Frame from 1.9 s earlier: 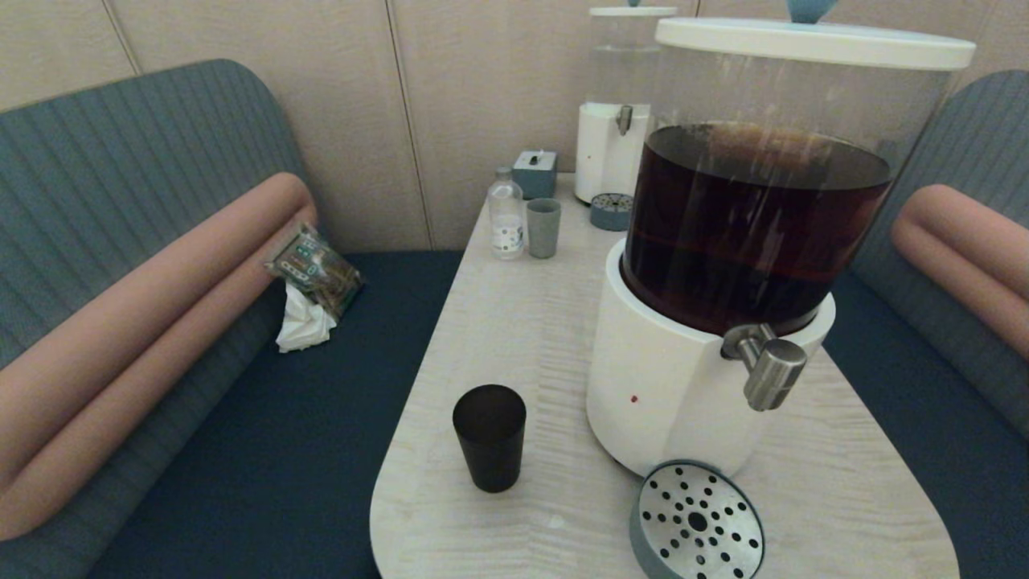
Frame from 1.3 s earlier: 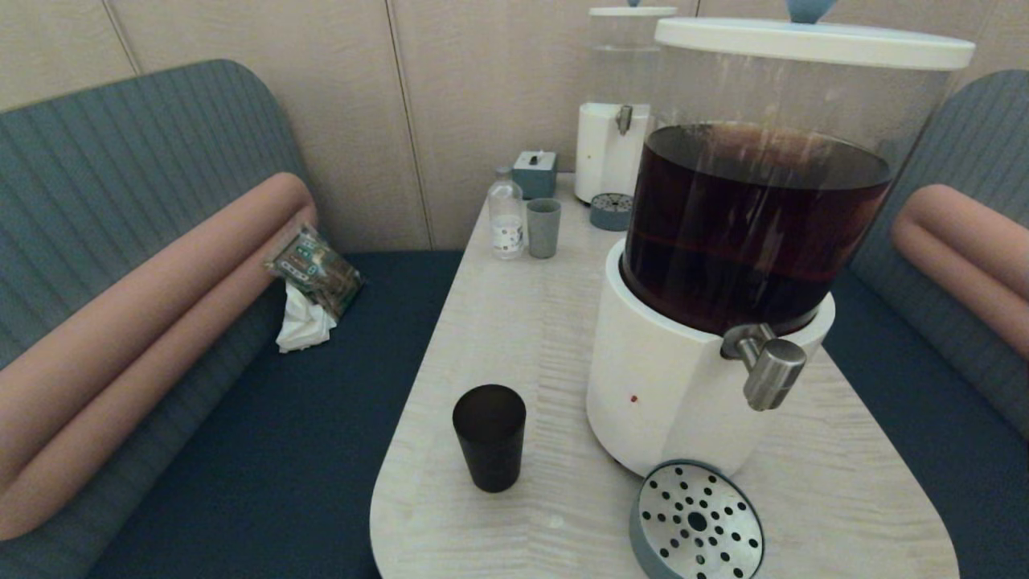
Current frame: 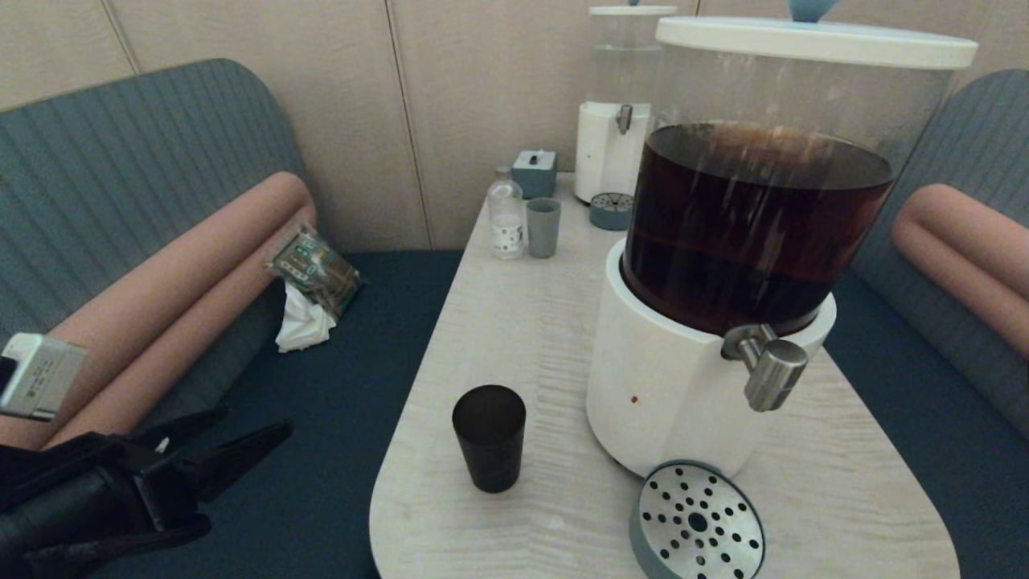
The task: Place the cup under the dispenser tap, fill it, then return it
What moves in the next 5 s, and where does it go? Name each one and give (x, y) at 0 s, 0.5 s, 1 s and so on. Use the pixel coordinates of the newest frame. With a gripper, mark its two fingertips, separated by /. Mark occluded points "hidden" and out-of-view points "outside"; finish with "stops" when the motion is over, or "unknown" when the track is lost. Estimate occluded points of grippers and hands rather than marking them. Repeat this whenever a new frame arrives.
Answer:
robot's left gripper: (228, 406)/(287, 417) (276, 418)/(335, 447) (391, 390)/(420, 483) (403, 416)/(423, 516) (418, 406)/(440, 481) (430, 406)/(453, 472) (441, 408)/(463, 470) (460, 409)/(482, 471) (478, 403)/(499, 464) (486, 402)/(509, 463) (487, 401)/(509, 461)

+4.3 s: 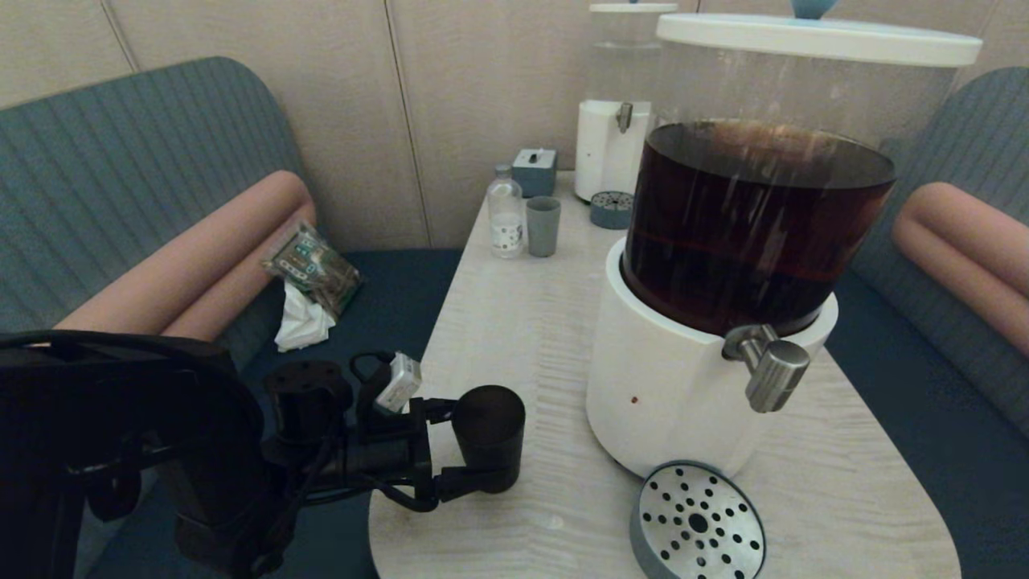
black plastic cup: (489, 437) (489, 437) (487, 434) (485, 431) (474, 410) (482, 443) (567, 450) (610, 453) (646, 455) (683, 458) (692, 466)
robot's left gripper: (485, 403)/(507, 464) (487, 402)/(509, 461) (491, 407)/(507, 449) (490, 412)/(504, 446) (480, 386)/(494, 429) (499, 413)/(512, 471) (571, 417)/(587, 484) (628, 441)/(652, 504) (658, 422)/(683, 476) (677, 431)/(703, 483) (693, 438)/(719, 489)

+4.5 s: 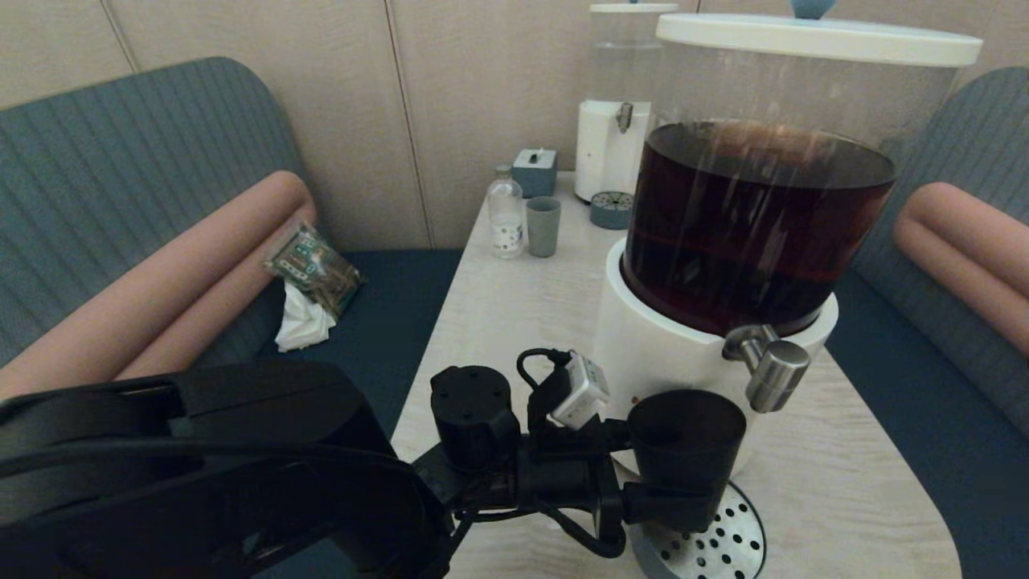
black plastic cup: (685, 458) (693, 466) (701, 474) (707, 480) (709, 480) (717, 484) (725, 487) stops
robot's left gripper: (679, 431)/(705, 482) (693, 439)/(719, 490) (694, 446)/(720, 496) (699, 449)/(725, 500) (700, 453)/(725, 502) (694, 448)/(730, 518) (692, 443)/(735, 527) (684, 453)/(732, 549) (662, 467)/(712, 575) (619, 471)/outside (495, 366)/(530, 409)

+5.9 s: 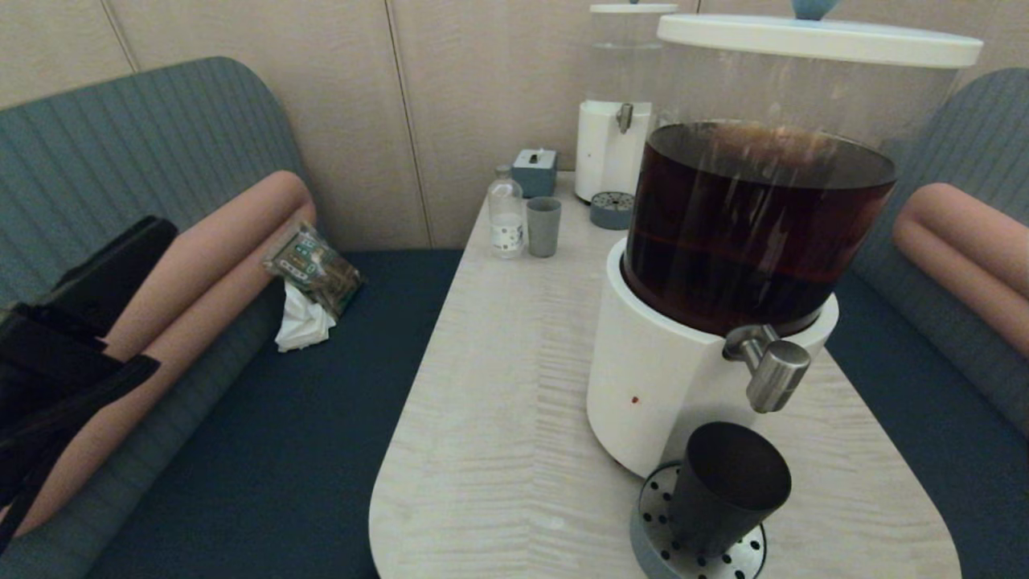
robot's left gripper: (152, 222)/(153, 221) outside outside outside outside outside outside stops

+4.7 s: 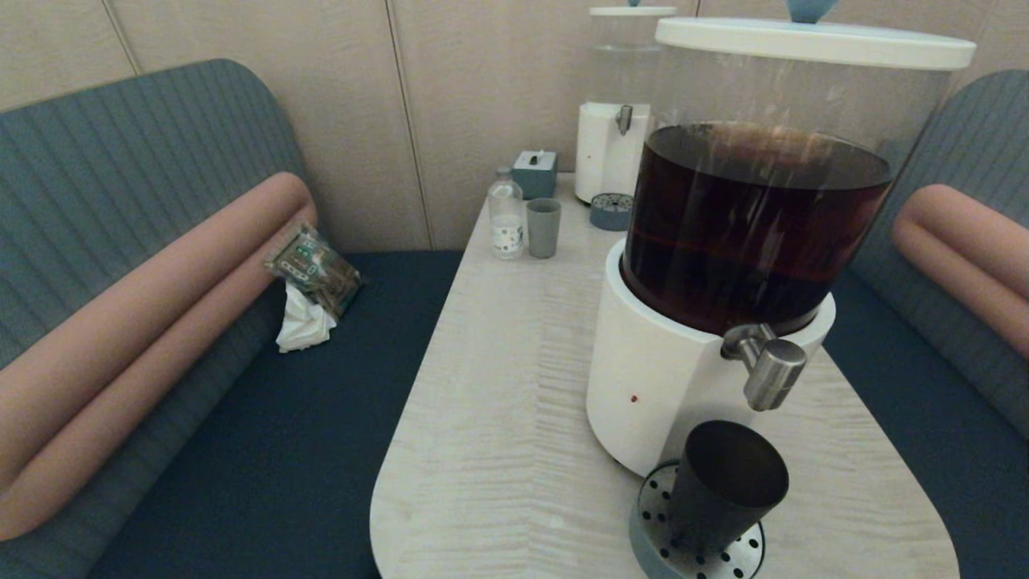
robot's right gripper: outside outside outside outside (969, 285)/(970, 286) (910, 317)/(911, 317) (869, 343)/(870, 343) (857, 352)/(858, 352) (840, 364)/(841, 363) (828, 358)/(829, 356) (812, 343)/(813, 342)

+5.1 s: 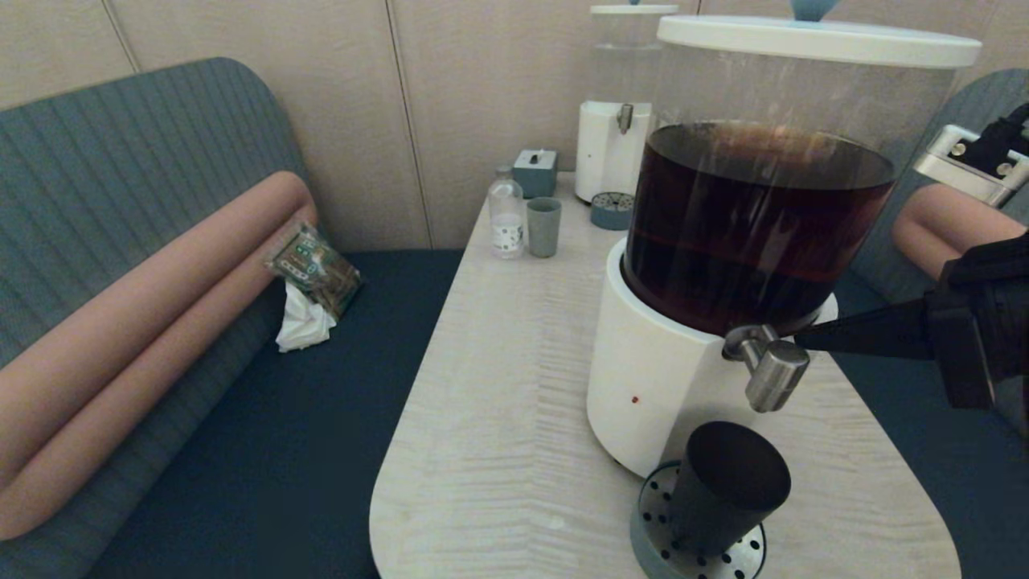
robot's right gripper: (809, 338)/(810, 336) (791, 335)/(793, 334) (780, 330)/(781, 329) (766, 335)/(767, 334) (748, 331)/(749, 330) (747, 338)/(748, 337) (747, 338)/(748, 337) (792, 283)/(793, 282) (899, 280)/(900, 279) outside outside

